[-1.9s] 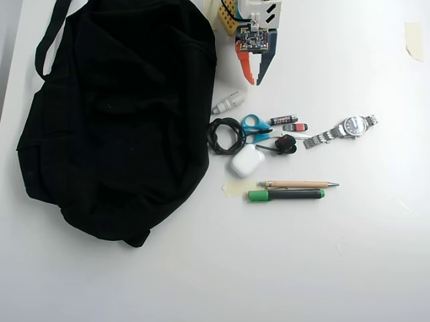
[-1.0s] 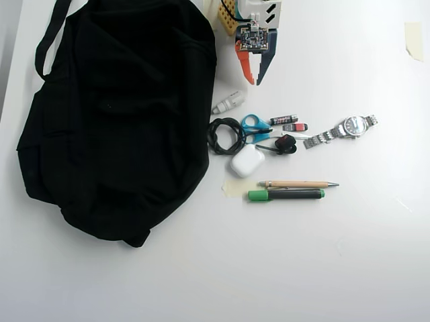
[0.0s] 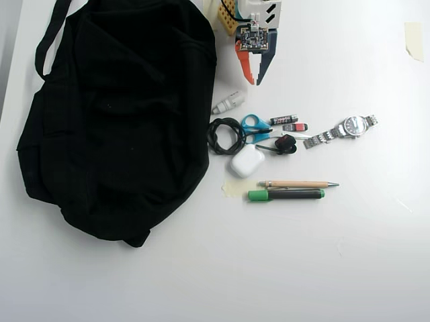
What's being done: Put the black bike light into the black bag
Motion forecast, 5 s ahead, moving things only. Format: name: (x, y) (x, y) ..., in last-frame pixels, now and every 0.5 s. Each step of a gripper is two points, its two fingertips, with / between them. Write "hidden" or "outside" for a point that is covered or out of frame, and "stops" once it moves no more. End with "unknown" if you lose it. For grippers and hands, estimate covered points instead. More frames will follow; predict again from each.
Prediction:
orange and navy gripper: (253, 84)/(258, 85) (255, 83)/(260, 84) (257, 85)/(262, 86) (265, 87)/(270, 88) (274, 89)/(281, 88) (281, 103)/(291, 101) (283, 126)/(296, 121) (268, 140)/(294, 132) (258, 142)/(296, 131) (277, 145)/(313, 131) (267, 149)/(306, 137)

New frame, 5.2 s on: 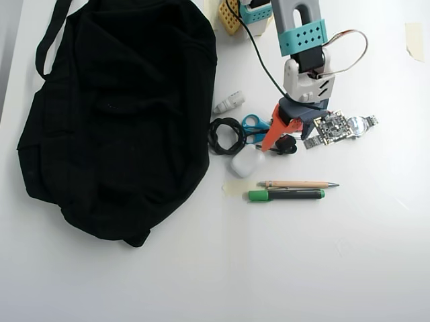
black bike light: (284, 145) (284, 145) (284, 146) (282, 147) (281, 149) (282, 149) (293, 153) (291, 146) (280, 122) (239, 99) (160, 93)
orange and navy gripper: (263, 150)/(304, 140) (275, 152)/(309, 139) (272, 148)/(307, 136) (269, 148)/(304, 138) (269, 150)/(302, 140) (271, 153)/(301, 145) (284, 159)/(303, 153) (282, 154)/(299, 149) (270, 131)/(290, 127) (231, 106)/(251, 106) (156, 91)/(173, 100)

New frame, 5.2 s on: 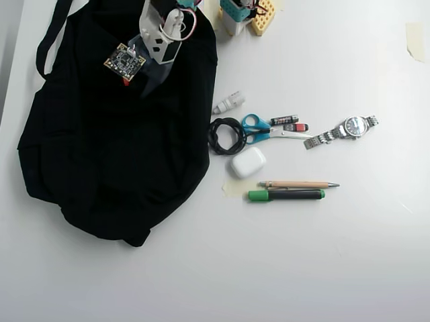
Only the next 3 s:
orange and navy gripper: (126, 85)/(142, 97) (173, 82)/(190, 88) (266, 68)/(277, 69) (304, 81)/(310, 80) (281, 94)/(286, 94) (267, 90)/(272, 91) (265, 88)/(270, 89)

